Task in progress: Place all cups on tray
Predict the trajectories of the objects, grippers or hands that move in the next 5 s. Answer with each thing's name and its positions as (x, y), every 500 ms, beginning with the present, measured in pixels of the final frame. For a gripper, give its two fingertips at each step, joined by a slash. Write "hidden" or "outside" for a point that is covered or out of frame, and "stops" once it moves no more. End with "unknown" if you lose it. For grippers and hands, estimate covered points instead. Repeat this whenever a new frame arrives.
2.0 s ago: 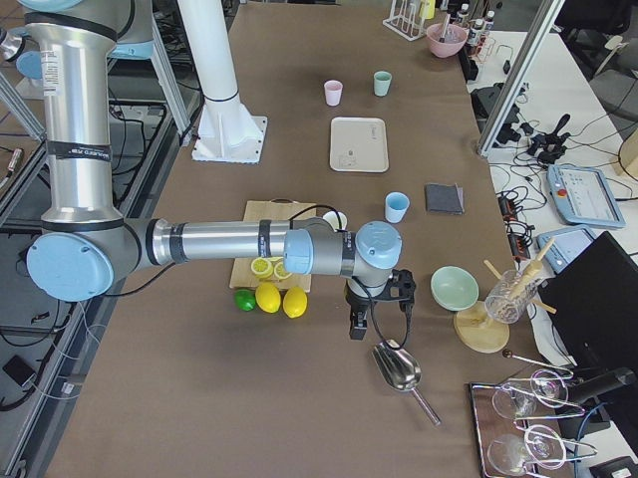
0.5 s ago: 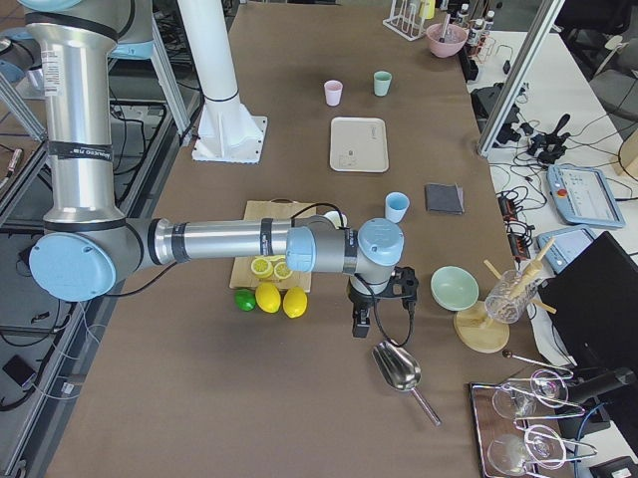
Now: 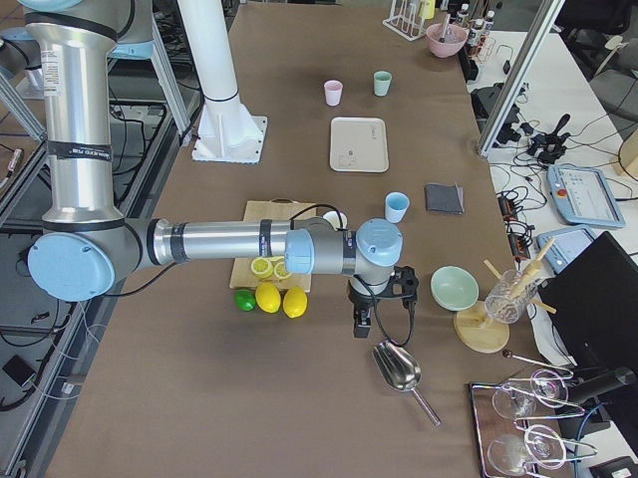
cream white cup: (334, 227) hidden hidden hidden (334, 227) (334, 227) (334, 227) (334, 227) (336, 222) (339, 206) (345, 166)
robot's right gripper: (357, 297)/(358, 331) (358, 296)/(359, 330) (378, 262)/(381, 294) (380, 219)/(386, 246) (361, 207)/(366, 232) (340, 217)/(345, 241) (334, 219)/(339, 242) (334, 224)/(337, 243) (338, 233)/(338, 236) (341, 213)/(341, 214) (352, 166)/(352, 167)

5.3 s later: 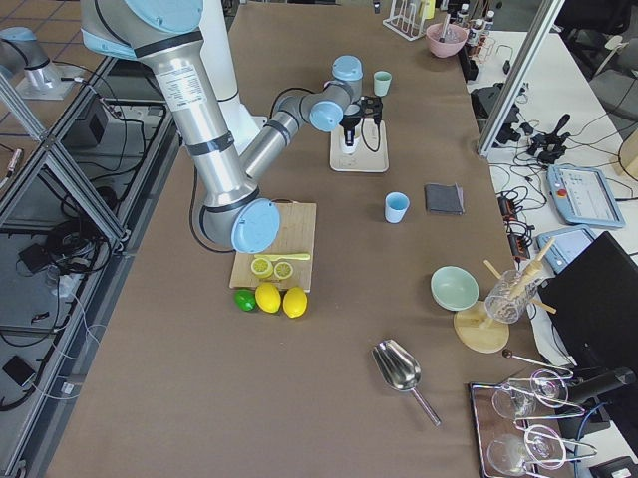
robot's left gripper: (377, 2)/(376, 9) (364, 19)/(365, 25) (360, 27)/(361, 33) (361, 28)/(361, 34) (357, 35)/(357, 42) (344, 54)/(344, 62) (336, 69)/(335, 76) (336, 75)/(336, 81) (332, 80)/(331, 86) (332, 84)/(332, 85) (338, 82)/(338, 82)
robot's right gripper: (350, 145)/(350, 146) (353, 140)/(353, 141) (353, 149)/(353, 150) (353, 154)/(353, 155) (354, 145)/(354, 156) (364, 130)/(364, 150) (374, 127)/(373, 149) (380, 126)/(379, 148) (385, 125)/(383, 147) (389, 131)/(387, 154) (393, 151)/(392, 175)

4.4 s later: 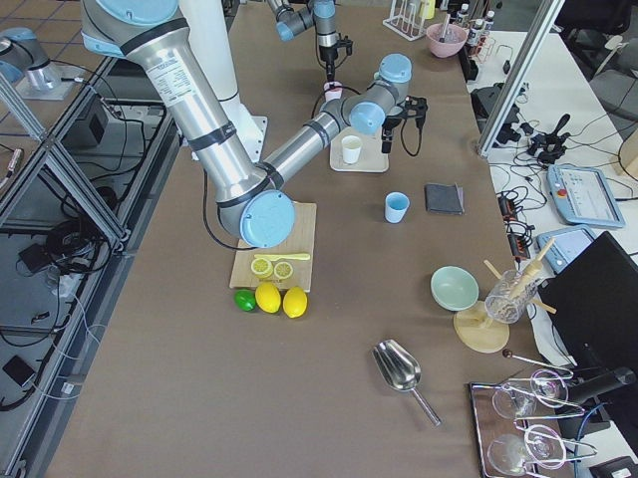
pink cup: (333, 93) (336, 95) (339, 97) (340, 103) (341, 111) (343, 116) (345, 118) stops
robot's left gripper: (331, 84)/(331, 86) (336, 81)/(336, 81) (340, 85)/(341, 85) (337, 97)/(337, 97) (339, 103)/(339, 104) (340, 108)/(340, 108) (345, 109)/(345, 110) (346, 105)/(347, 111) (348, 99)/(350, 110) (350, 97)/(352, 108) (352, 95)/(354, 106)
robot's right gripper: (387, 129)/(385, 152) (393, 143)/(392, 167) (395, 173)/(395, 196) (399, 190)/(400, 212) (398, 193)/(399, 216) (397, 196)/(398, 218) (398, 200)/(399, 221) (399, 199)/(400, 220) (395, 204)/(397, 225) (395, 210)/(396, 220) (401, 205)/(401, 206)

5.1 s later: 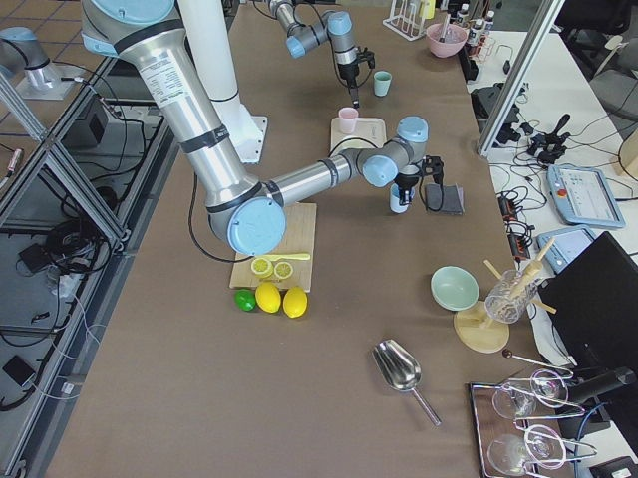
blue cup: (401, 198) (396, 172) (391, 145) (380, 145) (374, 148) stops
robot's left gripper: (353, 94)/(355, 105) (364, 83)/(365, 94) (378, 64)/(378, 74) (384, 56)/(384, 66) (384, 55)/(384, 65) (383, 56)/(382, 67) (389, 53)/(386, 64) (392, 59)/(389, 70) (390, 61)/(388, 72) (384, 66)/(381, 75) (380, 75)/(378, 79)
robot's right gripper: (402, 203)/(402, 204) (406, 169)/(406, 170) (393, 146)/(393, 146) (377, 149)/(377, 149) (375, 150)/(375, 151) (384, 140)/(385, 152) (393, 128)/(393, 147) (399, 125)/(399, 146) (404, 126)/(404, 147) stops

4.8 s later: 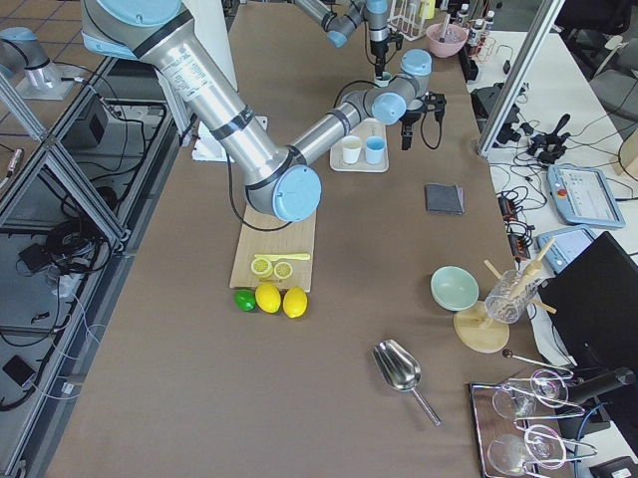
mint green cup: (382, 84) (379, 86) (377, 89) (375, 92) hidden hidden hidden (373, 121) hidden hidden hidden
robot's left gripper: (381, 71)/(378, 80) (382, 74)/(382, 74) (385, 64)/(385, 65) (373, 85)/(373, 86) (371, 103)/(371, 104) (373, 109)/(373, 110) (371, 112)/(371, 112) (371, 106)/(372, 114) (393, 74)/(394, 85) (410, 24)/(405, 36) (399, 5)/(396, 16)
robot's right gripper: (405, 128)/(404, 149) (405, 127)/(404, 148) (404, 128)/(404, 149) (404, 133)/(404, 154) (406, 136)/(405, 157) (406, 137)/(405, 158) (406, 138)/(405, 158) (406, 138)/(405, 159) (410, 145)/(408, 167) (402, 185)/(405, 208) (396, 257)/(402, 287)

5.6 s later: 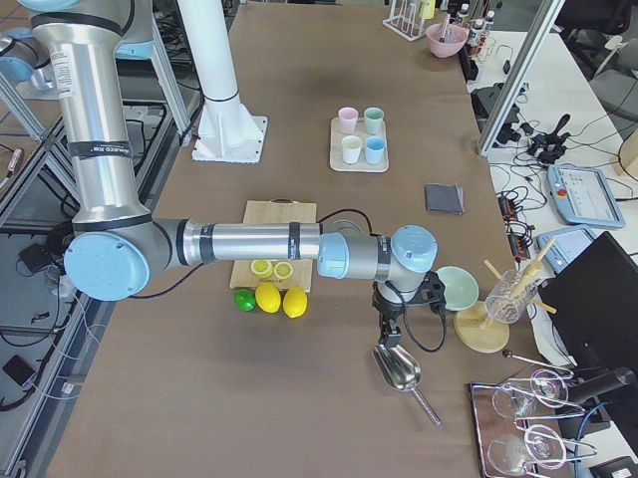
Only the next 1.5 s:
robot's left gripper: outside/(386, 1) outside stops

